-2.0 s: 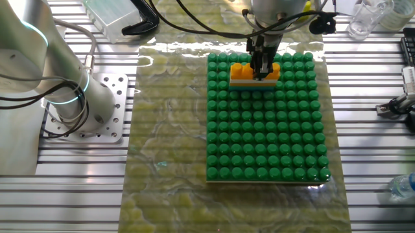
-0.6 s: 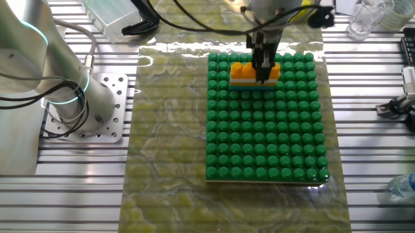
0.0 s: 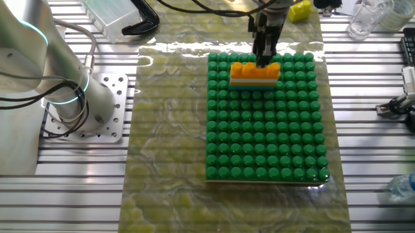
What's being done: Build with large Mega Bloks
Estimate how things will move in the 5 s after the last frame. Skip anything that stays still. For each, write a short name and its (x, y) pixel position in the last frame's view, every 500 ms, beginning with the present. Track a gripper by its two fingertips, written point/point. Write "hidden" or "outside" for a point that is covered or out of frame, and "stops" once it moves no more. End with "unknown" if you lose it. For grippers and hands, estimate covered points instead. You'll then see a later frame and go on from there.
gripper: (258, 50)/(259, 67) (254, 57)/(254, 58) (249, 62)/(249, 62) (250, 65)/(250, 65) (250, 67)/(250, 67) (252, 66)/(252, 66) (253, 65)/(253, 65) (260, 57)/(260, 57) (269, 46)/(269, 46) (270, 29)/(270, 29) (272, 21)/(272, 21)

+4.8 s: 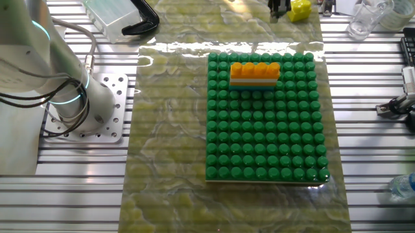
gripper: (273, 21)/(273, 21) (272, 21)/(272, 21) (272, 21)/(272, 21) (272, 21)/(272, 21) (271, 22)/(271, 22) (272, 21)/(272, 21) (268, 15)/(268, 15) outside outside outside outside

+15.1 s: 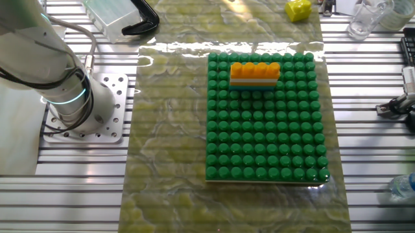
orange two-stud block: hidden (269, 1) (270, 0) (267, 16) (263, 35) (259, 55) (258, 60) (256, 61) (257, 63) stops
gripper: outside outside/(271, 3) outside (265, 8)/(265, 17) (262, 34)/(263, 43) (263, 55)/(264, 64) (259, 57)/(260, 66) (261, 58)/(262, 66) (259, 61)/(260, 69) stops

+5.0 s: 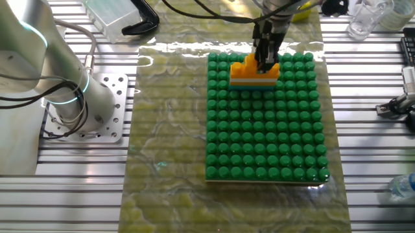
gripper: (258, 62)/(259, 71) (258, 60)/(259, 68) (258, 60)/(259, 68) (259, 59)/(261, 67) (258, 53)/(261, 69) (264, 35)/(270, 61) (265, 27)/(269, 47) (262, 31)/(263, 36) (261, 42)/(261, 42) (265, 51)/(265, 51) (266, 56)/(266, 56)

